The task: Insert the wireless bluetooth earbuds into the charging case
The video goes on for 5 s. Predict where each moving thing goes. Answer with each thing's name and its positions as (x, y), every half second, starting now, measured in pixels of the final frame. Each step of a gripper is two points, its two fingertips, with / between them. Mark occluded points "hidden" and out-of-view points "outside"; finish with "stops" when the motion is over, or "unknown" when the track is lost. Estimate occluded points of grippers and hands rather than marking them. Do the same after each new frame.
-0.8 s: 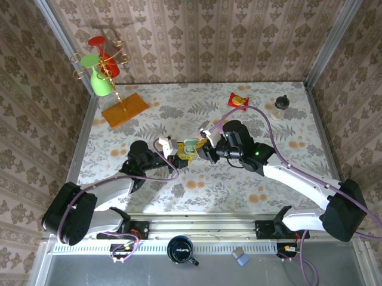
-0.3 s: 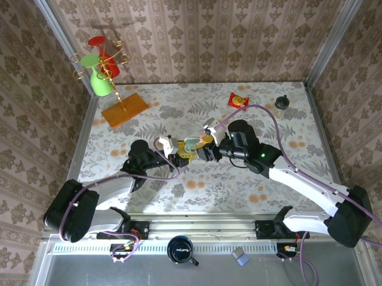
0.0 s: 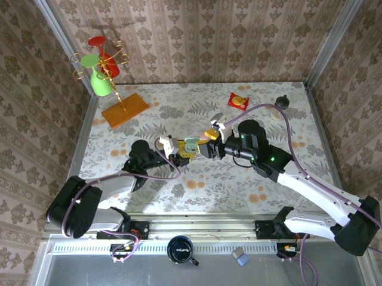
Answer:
mint green earbud charging case: (192, 145) (192, 148) (190, 147) (189, 140) (191, 133) (194, 131) (197, 131) (202, 131) (212, 136) (212, 150) (214, 153)
robot's left gripper: (192, 146)/(195, 153) (192, 147)/(194, 155) (191, 146)/(193, 153) (190, 139)/(193, 146) (191, 130)/(195, 137) (194, 129)/(198, 136) (192, 127)/(199, 138) (189, 130)/(199, 149) (189, 143)/(198, 162) (188, 149)/(197, 168) (186, 150)/(196, 168)
robot's right gripper: (197, 143)/(205, 134) (191, 132)/(201, 125) (193, 137)/(203, 130) (204, 132)/(212, 133) (196, 129)/(200, 136) (192, 129)/(193, 133) (193, 131)/(194, 134) (204, 128)/(205, 130) (211, 133)/(213, 135) (210, 149)/(213, 152) (212, 148)/(220, 152)

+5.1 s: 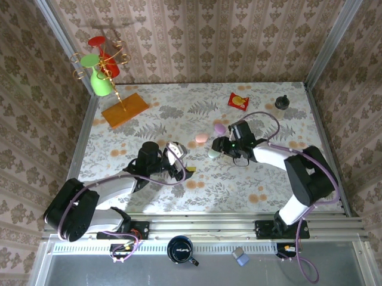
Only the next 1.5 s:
robot's left gripper: (185, 149)/(195, 167) (160, 131)/(179, 145) (118, 135)/(140, 139) (114, 137)/(134, 137)
robot's right gripper: (214, 146)/(223, 149) (232, 129)/(251, 129) (256, 134)/(277, 135) (255, 132)/(276, 132)

